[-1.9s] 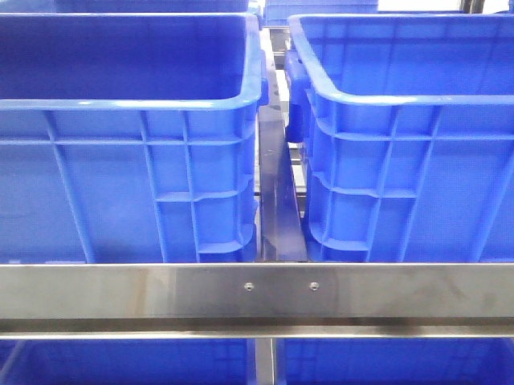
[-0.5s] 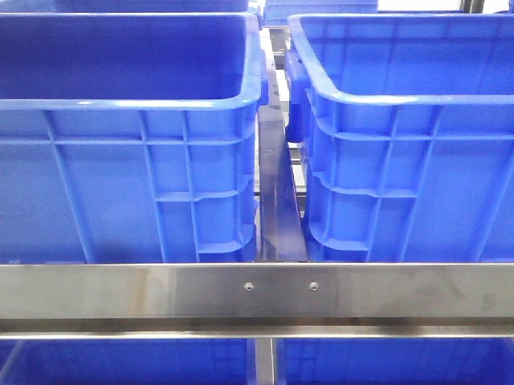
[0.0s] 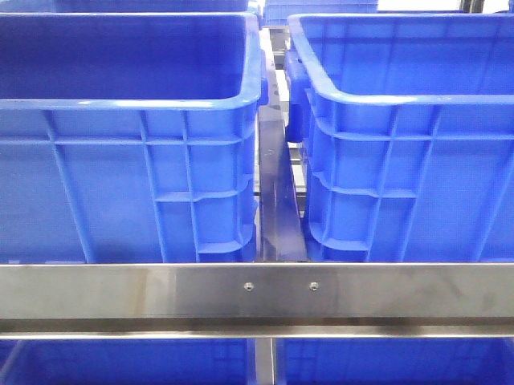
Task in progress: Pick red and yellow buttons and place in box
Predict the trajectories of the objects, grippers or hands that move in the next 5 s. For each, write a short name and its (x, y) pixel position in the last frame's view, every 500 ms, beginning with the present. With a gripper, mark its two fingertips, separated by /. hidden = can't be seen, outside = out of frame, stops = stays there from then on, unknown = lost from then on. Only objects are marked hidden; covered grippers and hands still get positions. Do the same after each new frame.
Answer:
red push button: hidden hidden hidden hidden hidden hidden (100, 84) (171, 16) hidden hidden hidden
left gripper: outside outside (2, 42)/(66, 42) (59, 111)/(112, 108) (70, 139)/(109, 135) (79, 151)/(106, 146) (74, 103)/(98, 98) (150, 29)/(170, 26) outside outside outside

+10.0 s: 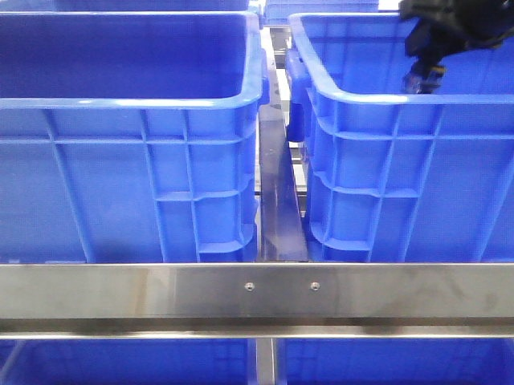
right gripper: (409, 52)/(427, 62) (401, 87)/(418, 96) (394, 106)/(418, 114) (392, 89)/(440, 95) (413, 40)/(463, 40) outside outside outside outside outside outside

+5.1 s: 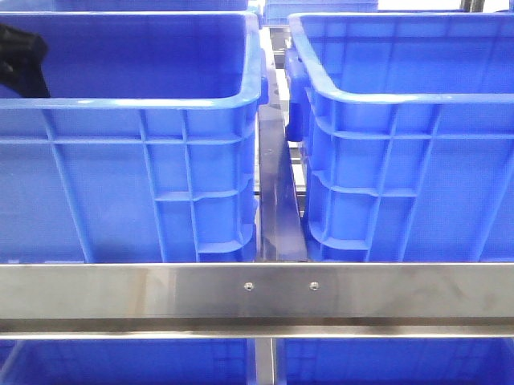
left gripper: (0, 110)/(46, 107) (6, 148)/(58, 144) (26, 149)/(53, 146) (8, 101)/(34, 97) outside outside outside outside outside outside outside

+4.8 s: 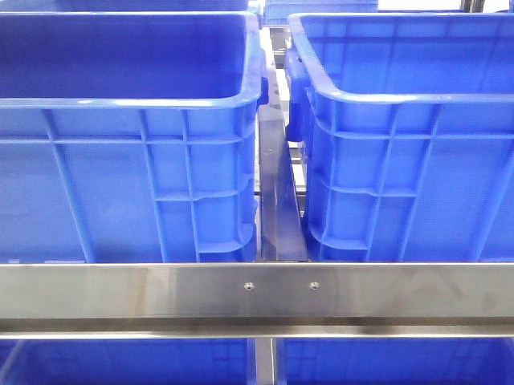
right gripper: outside outside outside outside outside outside outside (449, 78)/(468, 85) (442, 101)/(461, 107) (433, 112)/(471, 117) (454, 75)/(495, 78)

